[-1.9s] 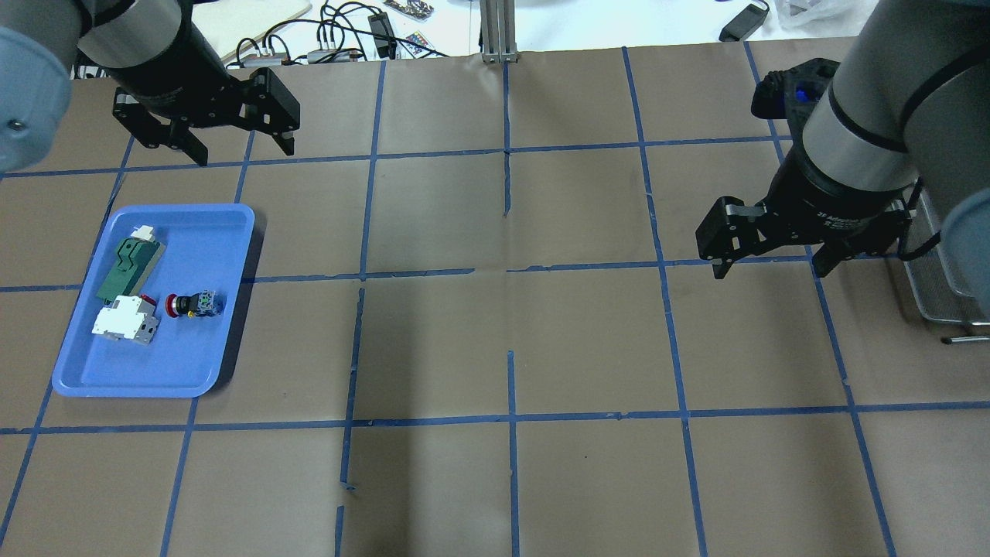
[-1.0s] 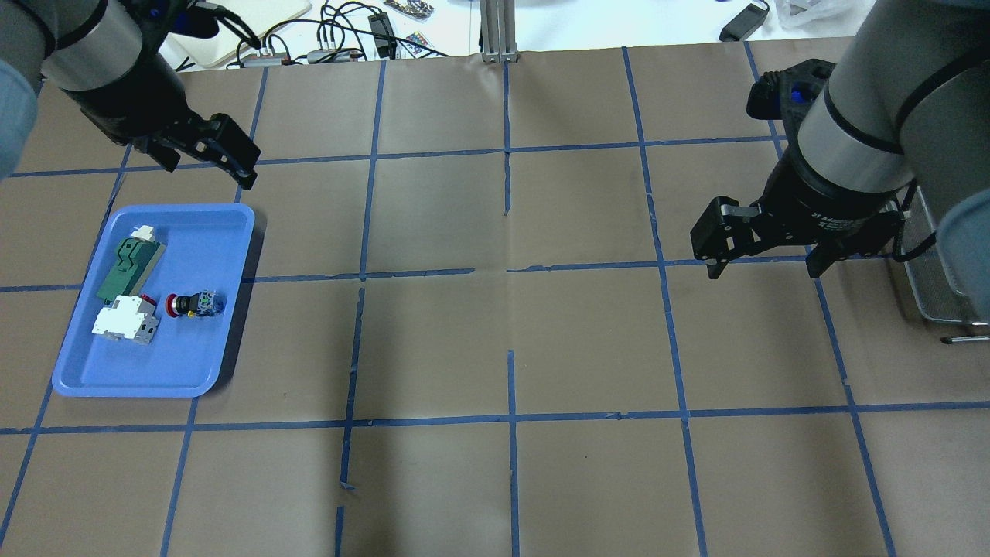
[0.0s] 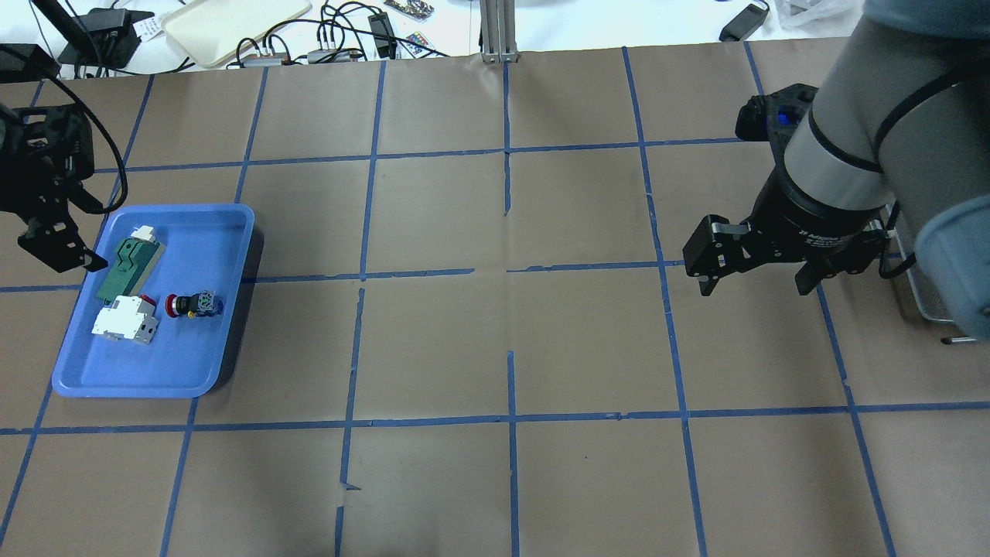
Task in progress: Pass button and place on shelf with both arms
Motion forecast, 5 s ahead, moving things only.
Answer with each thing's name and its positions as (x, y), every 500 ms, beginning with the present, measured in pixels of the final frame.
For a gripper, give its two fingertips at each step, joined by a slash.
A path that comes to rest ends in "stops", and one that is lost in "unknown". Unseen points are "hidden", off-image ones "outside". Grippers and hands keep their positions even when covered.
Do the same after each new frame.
red-capped push button: (193, 305) (193, 305) (193, 305) (193, 305) (192, 305) (192, 276) (240, 231) (366, 201) (454, 193) (514, 199) (575, 206)
robot's left gripper: (92, 210)/(98, 263) (129, 225)/(112, 277) (167, 256)/(153, 305) (184, 275)/(172, 322) (183, 289)/(177, 314) (173, 267)/(169, 288) (225, 212)/(222, 234) (343, 178)/(344, 202) (471, 198)/(475, 224) (553, 206)/(557, 235) (574, 203)/(577, 233)
robot's right gripper: (708, 287)/(796, 287) (701, 277)/(788, 278) (700, 274)/(788, 275) (700, 274)/(787, 275) (700, 270)/(787, 270) (686, 261)/(769, 259) (714, 241)/(789, 224) (748, 231)/(799, 190) (723, 223)/(754, 171) (698, 218)/(716, 162) (679, 214)/(687, 153)

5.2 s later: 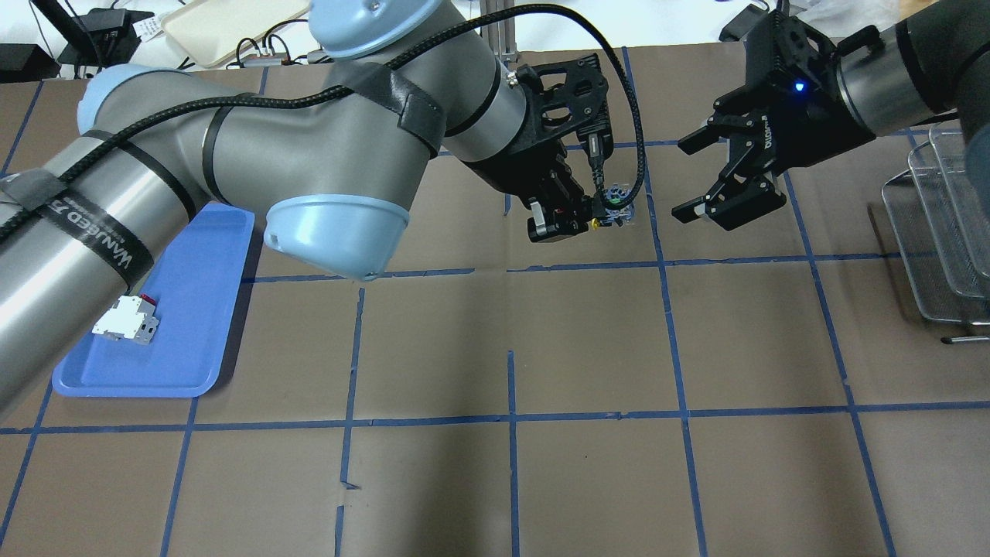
red-capped push button: (600, 209) (598, 208) (596, 207) (596, 207) (596, 207) (596, 207) (596, 207) (597, 207) (597, 205) (609, 200) (716, 189)
robot's left gripper: (576, 201)/(580, 231) (575, 199)/(580, 229) (573, 200)/(580, 229) (572, 200)/(579, 228) (572, 200)/(580, 229) (572, 199)/(580, 228) (573, 199)/(581, 228) (574, 200)/(581, 230) (571, 194)/(581, 232) (558, 173)/(576, 241) (478, 171)/(502, 235)
robot's right gripper: (676, 214)/(682, 152) (647, 218)/(651, 153) (624, 226)/(626, 159) (619, 231)/(618, 163) (612, 245)/(611, 179) (606, 245)/(604, 180) (601, 240)/(600, 187) (598, 229)/(598, 198) (600, 228)/(599, 197) (604, 226)/(603, 195) (697, 205)/(699, 176)

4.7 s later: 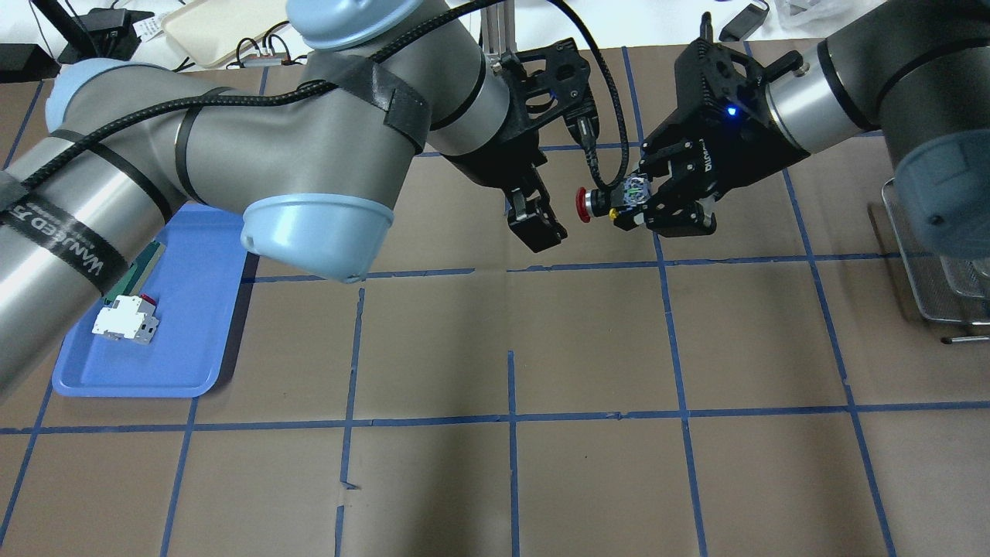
red-capped push button: (614, 198) (765, 184) (915, 170) hidden hidden hidden hidden hidden hidden hidden hidden
robot's left gripper: (542, 170)/(561, 239) (438, 175)/(463, 233) (317, 181)/(365, 222) (251, 200)/(319, 221) (228, 208)/(306, 215) (230, 217)/(308, 223) (228, 213)/(306, 218) (222, 190)/(300, 193) stops
robot's right gripper: (617, 224)/(617, 194) (758, 190)/(761, 162) (962, 173)/(971, 144) outside outside outside outside outside (970, 204)/outside (770, 217)/(851, 200) (715, 264)/(804, 259)

